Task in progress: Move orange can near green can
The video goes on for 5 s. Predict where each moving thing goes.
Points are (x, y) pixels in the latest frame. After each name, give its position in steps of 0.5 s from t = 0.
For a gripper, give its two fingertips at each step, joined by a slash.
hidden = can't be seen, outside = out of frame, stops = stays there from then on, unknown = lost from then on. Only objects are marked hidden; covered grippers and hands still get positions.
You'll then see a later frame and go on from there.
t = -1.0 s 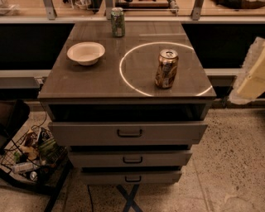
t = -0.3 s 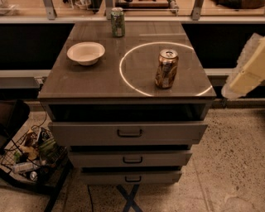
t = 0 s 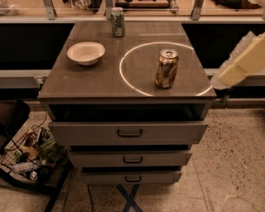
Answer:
robot gripper with yellow fingers: (214, 84)/(253, 0) (200, 77)/(243, 7) (192, 82)/(238, 27) (186, 82)/(232, 33) (181, 82)/(227, 38) (175, 81)/(220, 43) (166, 77)/(211, 46) (161, 76)/(203, 48) (156, 75)/(195, 48) (156, 70)/(184, 51) (157, 65)/(174, 53)

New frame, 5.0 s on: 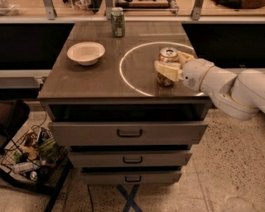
orange can: (168, 67) (166, 67) (165, 61) (164, 46) (162, 17) (148, 12) (143, 11) (142, 13) (142, 17) (143, 21) (142, 22)
robot gripper with yellow fingers: (157, 65)/(174, 53) (156, 65)/(173, 53) (155, 59)/(172, 47) (153, 43)/(171, 33) (152, 14)/(170, 5) (138, 7)/(154, 1) (133, 5)/(148, 0) (133, 8)/(147, 2) (134, 13)/(148, 7) (134, 17)/(148, 11) (133, 19)/(147, 12)

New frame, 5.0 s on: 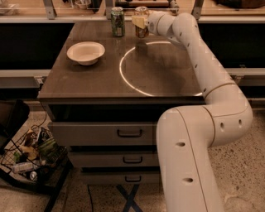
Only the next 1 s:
orange can: (142, 22) (142, 23) (143, 27)
robot gripper with yellow fingers: (133, 19)/(147, 12) (130, 20)/(149, 12) (123, 25)/(156, 11)

